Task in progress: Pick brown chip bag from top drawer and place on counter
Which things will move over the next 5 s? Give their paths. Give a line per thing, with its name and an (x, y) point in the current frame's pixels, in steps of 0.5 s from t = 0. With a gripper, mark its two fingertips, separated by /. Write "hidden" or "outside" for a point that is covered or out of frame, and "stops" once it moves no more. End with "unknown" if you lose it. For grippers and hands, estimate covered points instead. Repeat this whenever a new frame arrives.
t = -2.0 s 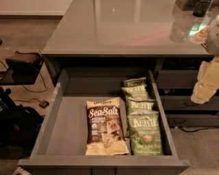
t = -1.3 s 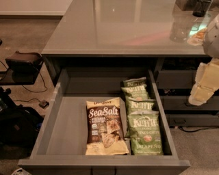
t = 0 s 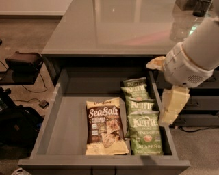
robot gripper: (147, 66)/(163, 124) (128, 75)/(139, 129) (120, 81)/(127, 131) (118, 86)/(121, 132) (115, 92)/(117, 134) (111, 98)/(114, 138) (107, 104)/(111, 142) (103, 109)/(106, 146) (102, 110)/(105, 145) (102, 112)/(104, 142) (101, 114)/(101, 135)

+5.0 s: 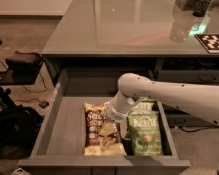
robot gripper: (101, 114)/(101, 135) (101, 114)/(100, 132) (101, 114)/(100, 131) (101, 117)/(101, 130) (102, 122)/(101, 129) (98, 129)/(97, 136) (94, 132)/(93, 140) (94, 131)/(94, 143) (93, 128)/(95, 152) (98, 116)/(99, 159) (103, 111)/(103, 159)

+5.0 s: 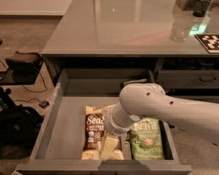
brown chip bag: (102, 133) (103, 133) (104, 133) (104, 133) (103, 133) (104, 133) (105, 132) (104, 132) (103, 132) (98, 119) (96, 107)
robot gripper: (103, 111)/(103, 159) (108, 114)/(105, 156) (111, 116)/(106, 153) (111, 118)/(106, 152) (110, 122)/(105, 145) (109, 124)/(105, 142) (108, 129)/(107, 136) (106, 126)/(105, 133) (103, 120)/(102, 127) (97, 105)/(97, 112) (96, 92)/(95, 98)

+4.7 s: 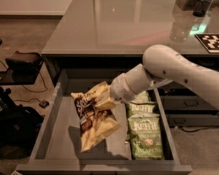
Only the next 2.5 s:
brown chip bag: (97, 115) (95, 103) (94, 91) (92, 82) (91, 77) (91, 74)
robot gripper: (95, 100)/(95, 106) (96, 87)/(95, 94) (96, 75)/(95, 82) (96, 65)/(95, 72) (95, 59)/(95, 66) (95, 56)/(95, 63)

